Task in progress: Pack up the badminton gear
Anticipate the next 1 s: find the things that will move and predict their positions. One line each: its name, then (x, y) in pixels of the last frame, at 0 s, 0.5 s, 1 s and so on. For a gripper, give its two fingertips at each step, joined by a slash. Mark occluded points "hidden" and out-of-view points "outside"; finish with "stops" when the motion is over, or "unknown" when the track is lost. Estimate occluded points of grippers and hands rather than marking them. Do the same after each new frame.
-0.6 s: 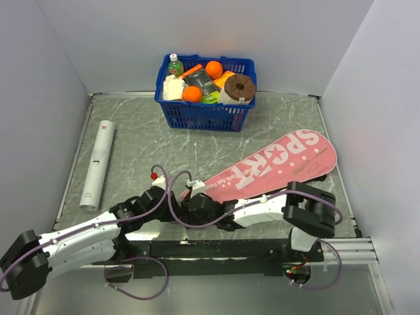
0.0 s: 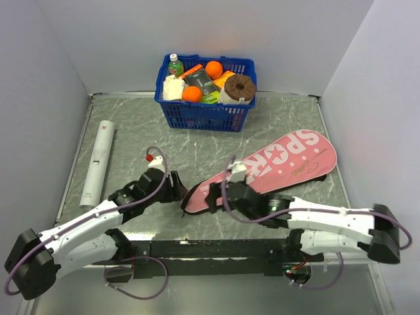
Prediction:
robot's left gripper: (173, 192)/(187, 191) (173, 160)/(194, 160) unknown
robot's right gripper: (206, 198)/(225, 192) (242, 164)/(264, 165) unknown

